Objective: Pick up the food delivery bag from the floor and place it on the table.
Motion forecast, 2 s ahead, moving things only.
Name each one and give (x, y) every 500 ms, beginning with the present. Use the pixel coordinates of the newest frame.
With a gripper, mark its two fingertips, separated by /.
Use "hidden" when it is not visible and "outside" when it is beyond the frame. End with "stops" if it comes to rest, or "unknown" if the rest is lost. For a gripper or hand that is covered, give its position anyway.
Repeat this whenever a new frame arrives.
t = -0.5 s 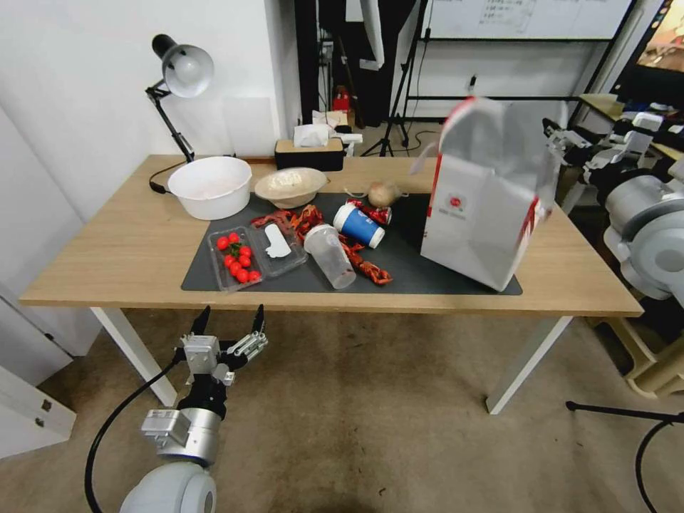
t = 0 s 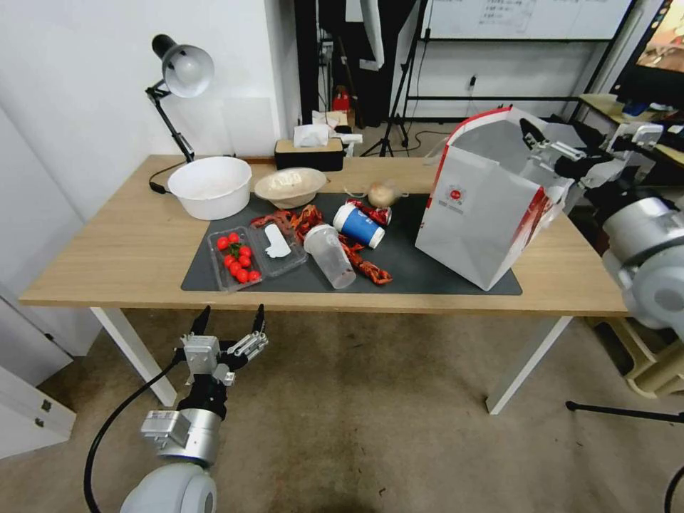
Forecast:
robot's left gripper: (212, 307)/(264, 305) (202, 309)/(254, 307) (194, 311)/(248, 308) stops
robot's right gripper: (577, 122)/(526, 120) (529, 143)/(473, 165) (512, 214)/(454, 234) (512, 287)/(454, 294) (507, 308)/(452, 312)

